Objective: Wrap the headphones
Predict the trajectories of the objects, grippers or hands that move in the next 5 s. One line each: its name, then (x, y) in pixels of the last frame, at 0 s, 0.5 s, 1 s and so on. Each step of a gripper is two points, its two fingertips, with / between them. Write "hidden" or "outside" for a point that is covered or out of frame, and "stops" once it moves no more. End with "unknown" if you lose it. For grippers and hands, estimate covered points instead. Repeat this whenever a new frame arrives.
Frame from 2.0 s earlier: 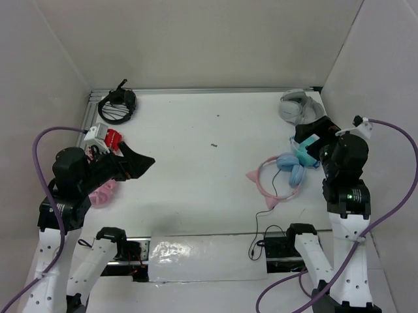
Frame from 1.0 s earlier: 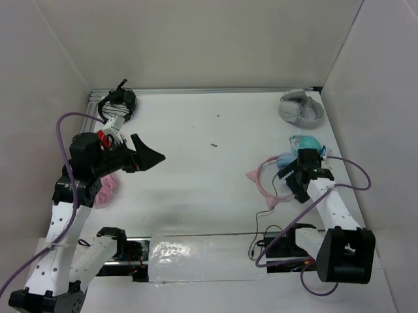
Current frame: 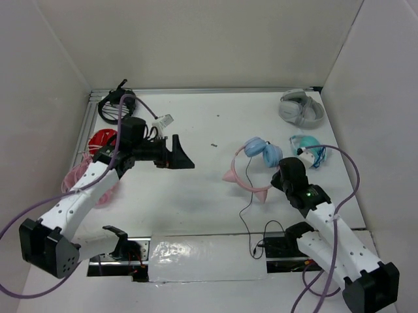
pink and blue cat-ear headphones: (255, 167) (233, 161) (230, 158) (225, 159) (216, 158) (216, 162) (217, 168) (222, 174) (223, 171) (224, 157) (220, 153)
robot's left gripper: (181, 164)/(194, 165) (203, 167)/(218, 169) (203, 162)/(218, 161) (207, 164)/(213, 164) (201, 156)/(208, 157) (208, 153)/(212, 158) (210, 157)/(213, 162) (214, 163)/(217, 168) (212, 130)/(225, 147) (186, 150)/(205, 160) (193, 151)/(199, 153)
robot's right gripper: (274, 176)/(276, 177) (257, 167)/(259, 167) (253, 165)/(255, 167) (247, 169)/(249, 170) (228, 155)/(249, 164) (228, 167)/(250, 151) (231, 168)/(247, 144) (230, 161)/(237, 147) (234, 155)/(243, 142) (237, 146)/(249, 136) (235, 147)/(247, 138)

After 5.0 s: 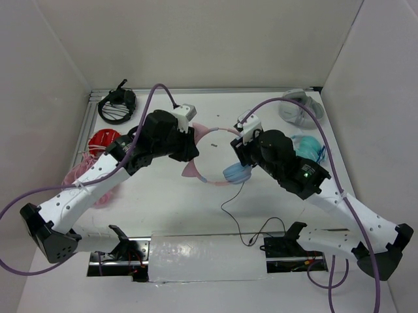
pink and blue cat-ear headphones: (221, 155) (211, 133) (202, 112) (200, 91) (200, 87) (197, 83) (197, 104) (207, 138) (214, 174) (217, 198) (220, 197)
robot's left gripper: (193, 151)/(199, 153) (187, 148)/(193, 150) (168, 107)/(173, 108) (165, 84)/(170, 84) (167, 77)/(171, 78) (164, 75)/(169, 75) (168, 110)/(172, 109) (182, 138)/(186, 138) (197, 160)/(199, 162) (206, 179)/(208, 182) (202, 177)/(205, 180)
robot's right gripper: (235, 147)/(247, 138) (223, 147)/(244, 130) (249, 136)/(274, 130) (232, 174)/(253, 169) (221, 177)/(239, 168) (220, 188)/(220, 188) (230, 192)/(230, 192) (221, 176)/(221, 176) (245, 142)/(245, 142) (255, 118)/(255, 118) (242, 134)/(242, 134)

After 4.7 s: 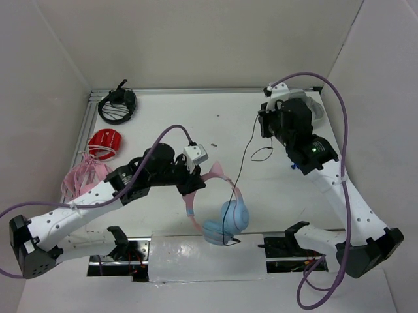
pink and blue cat-ear headphones: (217, 205) (221, 191) (224, 183) (228, 188) (231, 194) (233, 198) (230, 197) (232, 187) (236, 171) (236, 159) (235, 146)
robot's left gripper: (204, 182)/(206, 185) (203, 171)/(206, 173) (203, 170)/(207, 172) (202, 170)/(205, 170) (205, 179)/(209, 181) (212, 181)/(215, 184) (206, 181)/(209, 183) (207, 178)/(210, 181) (213, 145)/(216, 148) (215, 124)/(218, 128) (210, 112)/(213, 116)
robot's right gripper: (259, 118)/(259, 118) (235, 140)/(235, 140) (230, 141)/(230, 141) (215, 146)/(215, 146) (239, 122)/(239, 122) (240, 126)/(240, 126) (254, 125)/(254, 125) (243, 136)/(243, 136) (221, 147)/(225, 143) (203, 152)/(210, 142) (197, 167)/(200, 163)

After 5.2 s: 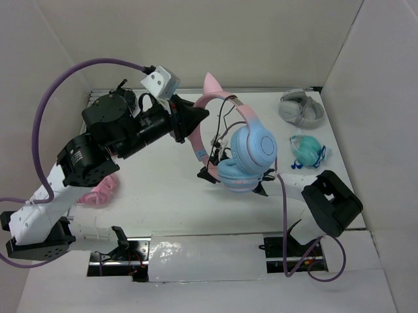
pink and blue cat-ear headphones: (234, 138) (239, 103) (215, 102) (194, 106) (198, 132) (210, 160) (216, 175) (217, 175) (220, 165) (225, 147) (230, 130)
robot's left gripper: (205, 107)/(209, 110) (197, 86)/(202, 87) (173, 90)/(177, 89) (164, 110)/(168, 109) (168, 131)/(172, 131) (187, 154)/(190, 156) (197, 162)/(200, 164) (191, 158)/(194, 160) (197, 144)/(201, 146) (198, 122)/(202, 124) (198, 105)/(202, 107)
robot's right gripper: (197, 175)/(200, 171) (200, 196)/(200, 196) (202, 219)/(202, 219) (204, 208)/(204, 208) (209, 152)/(209, 152) (222, 129)/(222, 129) (235, 127)/(235, 127) (240, 133)/(240, 133) (222, 144)/(222, 144) (212, 156)/(213, 155) (216, 162)/(216, 162)

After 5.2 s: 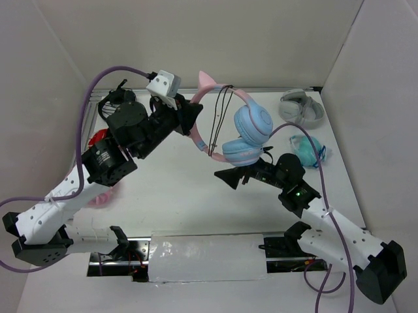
pink and blue cat-ear headphones: (233, 122) (233, 121) (234, 122) (234, 119) (233, 110) (225, 110) (203, 110) (182, 110) (169, 108) stops
robot's left gripper: (198, 102)/(202, 104) (198, 99)/(202, 101) (201, 103)/(205, 105) (201, 103)/(205, 104) (196, 95)/(201, 96) (191, 106)/(195, 106) (179, 112)/(182, 110) (148, 124)/(151, 122) (147, 123)/(150, 121) (151, 118)/(153, 116) (153, 124)/(158, 120)
robot's right gripper: (215, 171)/(223, 158) (228, 159)/(244, 145) (229, 137)/(247, 125) (238, 119)/(239, 118) (224, 134)/(225, 134) (218, 151)/(219, 151) (201, 145)/(202, 145) (174, 144)/(175, 144) (177, 127)/(178, 127) (179, 115)/(180, 115) (181, 121)/(182, 122)

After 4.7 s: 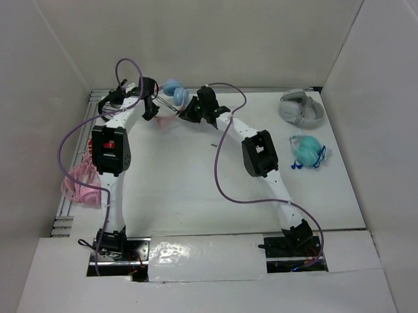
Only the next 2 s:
robot's left gripper: (151, 118)/(153, 116) (152, 126)/(159, 120) (147, 126)/(162, 115) (142, 114)/(160, 101) (128, 156)/(146, 151)
robot's right gripper: (180, 117)/(181, 117) (181, 121)/(183, 122) (178, 117)/(191, 125) (187, 115)/(205, 119) (258, 136)/(276, 141)

